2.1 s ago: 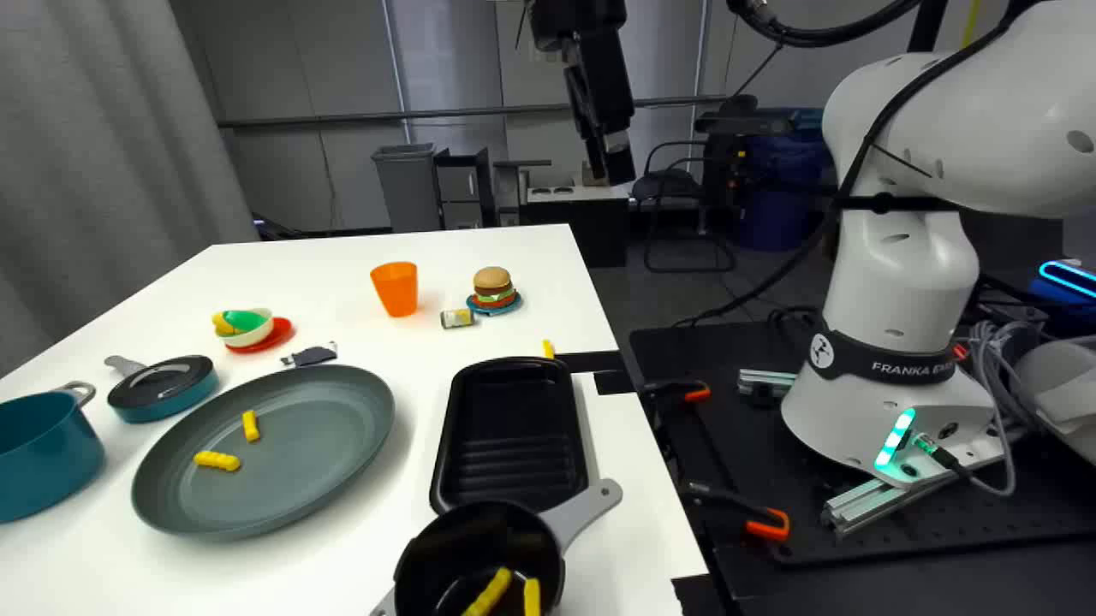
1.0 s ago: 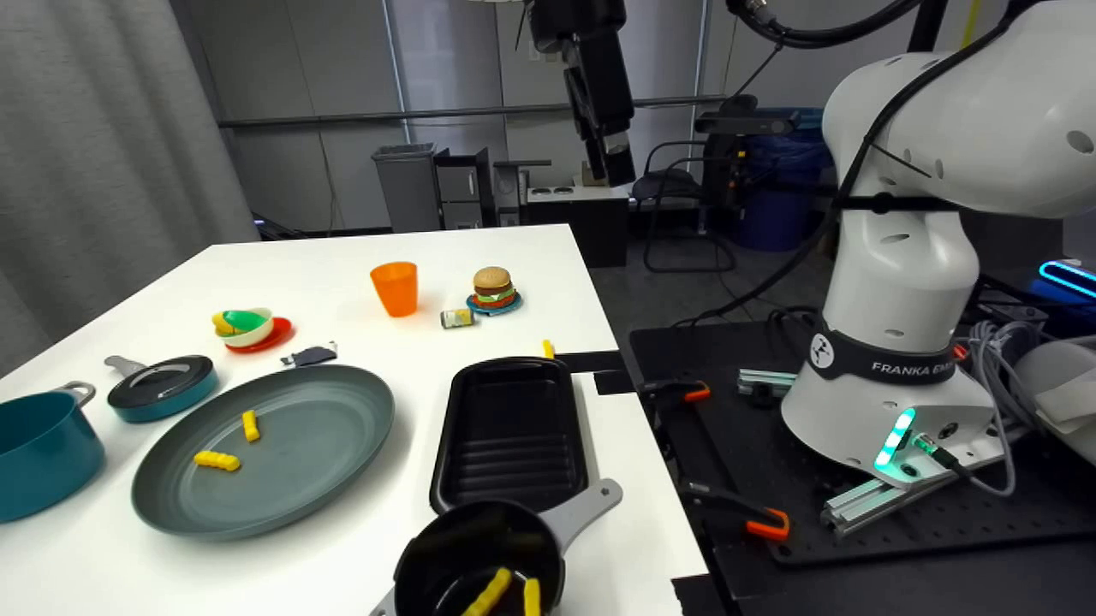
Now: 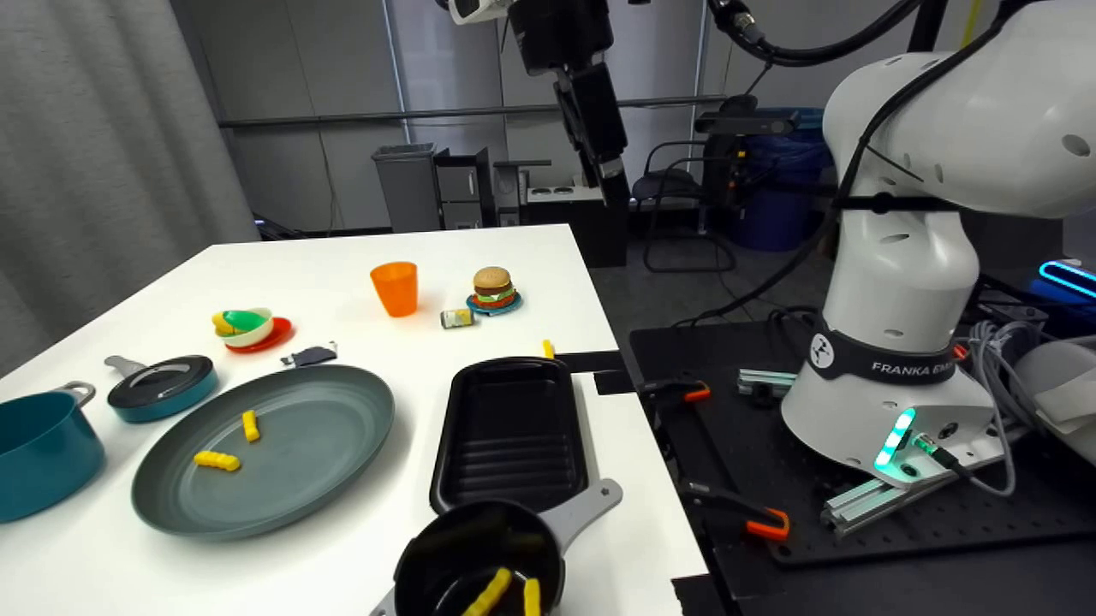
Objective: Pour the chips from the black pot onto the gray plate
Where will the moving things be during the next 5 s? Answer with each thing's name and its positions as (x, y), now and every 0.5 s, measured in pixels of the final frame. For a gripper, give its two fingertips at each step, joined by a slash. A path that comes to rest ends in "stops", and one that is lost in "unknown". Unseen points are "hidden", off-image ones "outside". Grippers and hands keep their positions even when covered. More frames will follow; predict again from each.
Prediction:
gripper: (600, 185)/(617, 202) (598, 214)/(626, 246) (597, 262)/(632, 302) (594, 305)/(640, 349) (578, 330)/(638, 374) (547, 353)/(612, 402) (530, 388)/(591, 443) (529, 414)/(588, 474) (537, 437)/(596, 506) (548, 449)/(605, 520) (551, 462)/(608, 532)

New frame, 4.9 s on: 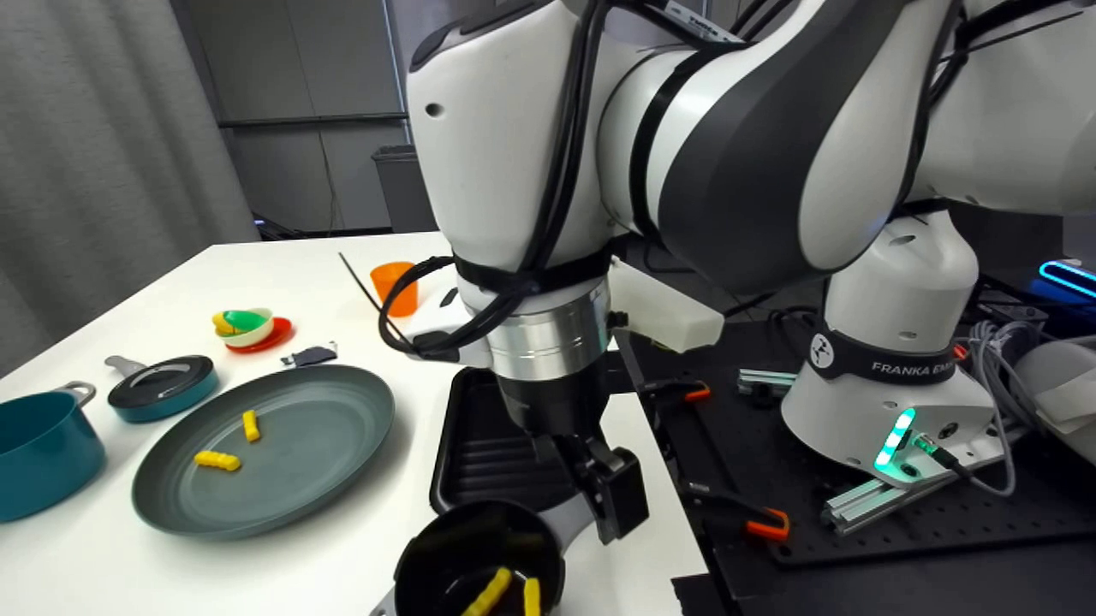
black pot with gray handles: (483, 570) (480, 567) (462, 551) (434, 525) (386, 441) (352, 349) (323, 280) (308, 270) (308, 270) (307, 273) (298, 274)
yellow crinkle chip: (488, 594) (483, 588) (458, 564) (431, 535) hidden hidden hidden hidden (324, 275) hidden hidden
yellow crinkle chip: (531, 604) (522, 600) (487, 583) (460, 552) hidden hidden hidden hidden hidden hidden hidden
gripper: (550, 458)/(608, 529) (562, 482)/(595, 524) (567, 491)/(583, 511) (546, 471)/(560, 491) (507, 382)/(516, 400) (476, 305)/(480, 319) (434, 272)/(434, 285) (411, 263)/(410, 276) (404, 254)/(404, 268) (410, 270)/(410, 286) (392, 260)/(393, 278)

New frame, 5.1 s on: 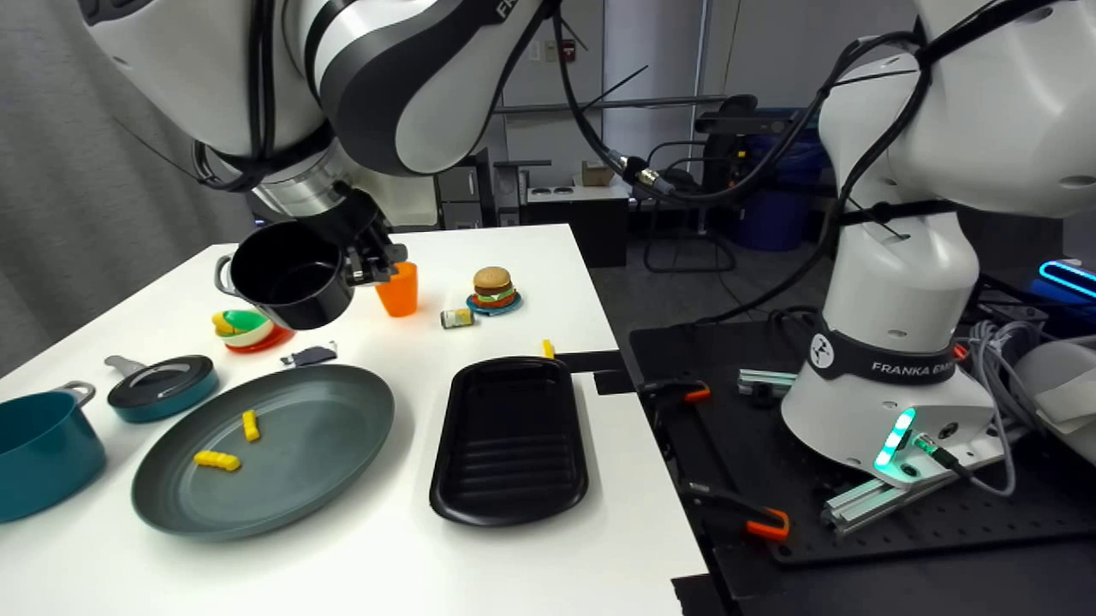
black pot with gray handles: (296, 274) (299, 272) (297, 275) (288, 278) (279, 277) (271, 269) (262, 261) (243, 219) (241, 167) (237, 155) (232, 157)
yellow crinkle chip: hidden hidden hidden (303, 311) hidden hidden hidden hidden (322, 419) (321, 437) (319, 462)
yellow crinkle chip: hidden hidden hidden hidden hidden hidden hidden hidden (317, 363) (313, 414) (307, 483)
gripper: (390, 254)/(391, 272) (395, 248)/(398, 265) (383, 246)/(388, 264) (371, 250)/(378, 269) (363, 258)/(372, 277) (349, 244)/(359, 263) (344, 227)/(353, 246) (340, 181)/(350, 200) (348, 120)/(357, 139) (328, 120)/(337, 140) (325, 121)/(334, 142)

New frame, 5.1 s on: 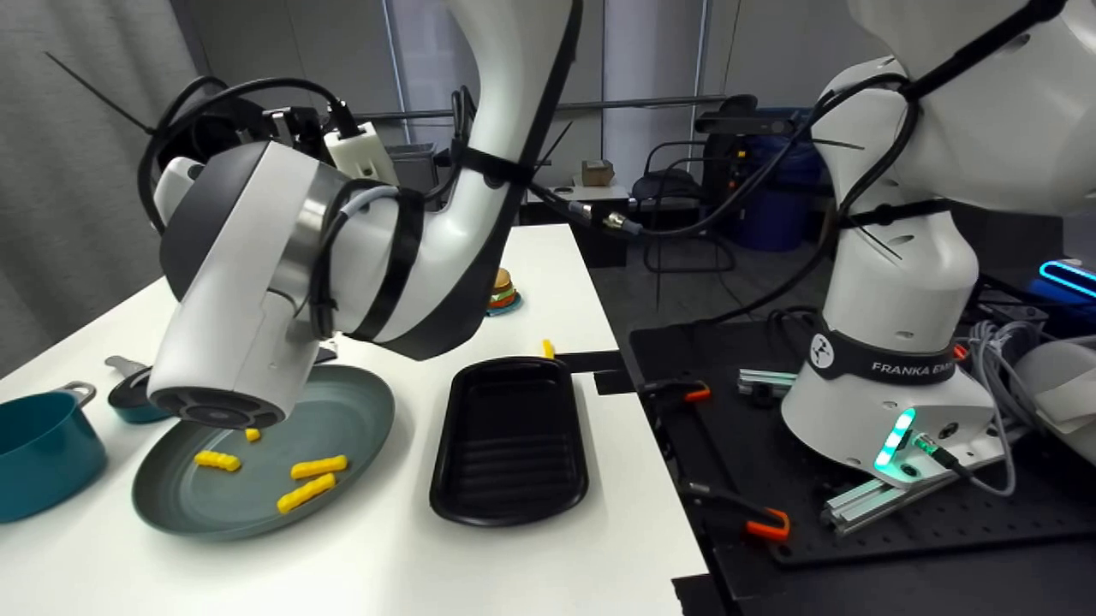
black pot with gray handles: (231, 157) (240, 157) (241, 180) (250, 231) (271, 304) (301, 354) (320, 413) (322, 457) (312, 489) (315, 505) (334, 533)
gripper: (326, 120)/(335, 141) (357, 118)/(361, 141) (367, 153)/(366, 176) (374, 237)/(370, 258) (395, 290)/(393, 312) (421, 320)/(426, 342) (440, 353)/(450, 375) (447, 385)/(460, 407) (442, 407)/(455, 430) (442, 418)/(456, 440) (458, 447)/(473, 468)

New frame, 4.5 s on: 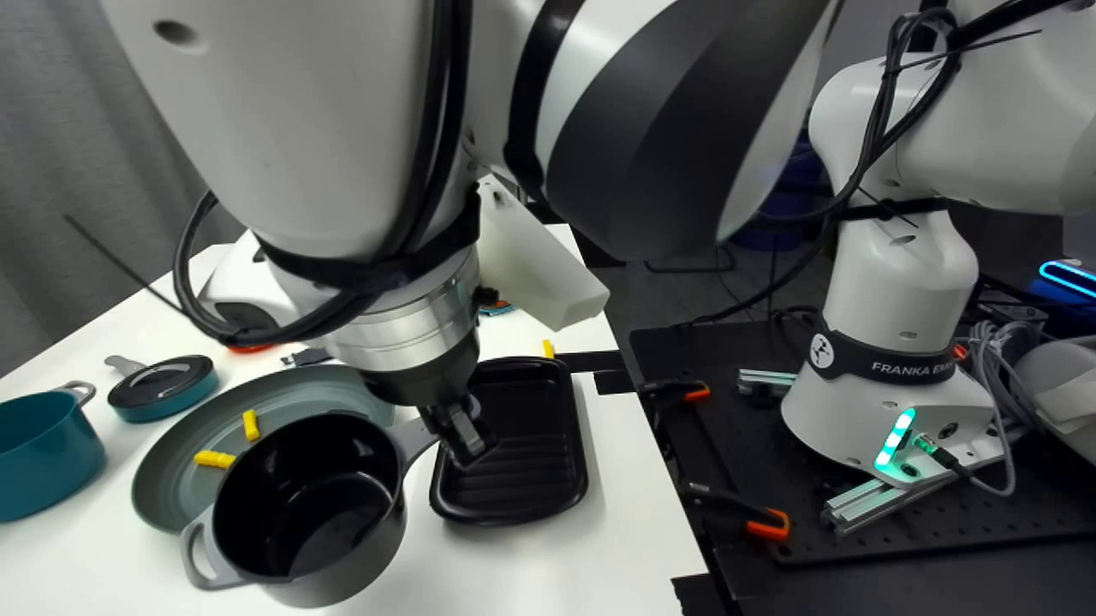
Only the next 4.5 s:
black pot with gray handles: (315, 506) (335, 535) (344, 557) (336, 569) stops
gripper: (443, 419)/(457, 441) (459, 448)/(474, 470) (460, 471)/(476, 492) (454, 482)/(470, 503) (437, 462)/(482, 524) (427, 452)/(480, 528) (396, 414)/(443, 496) (365, 317)/(392, 396) (371, 254)/(380, 321) (386, 244)/(390, 309)

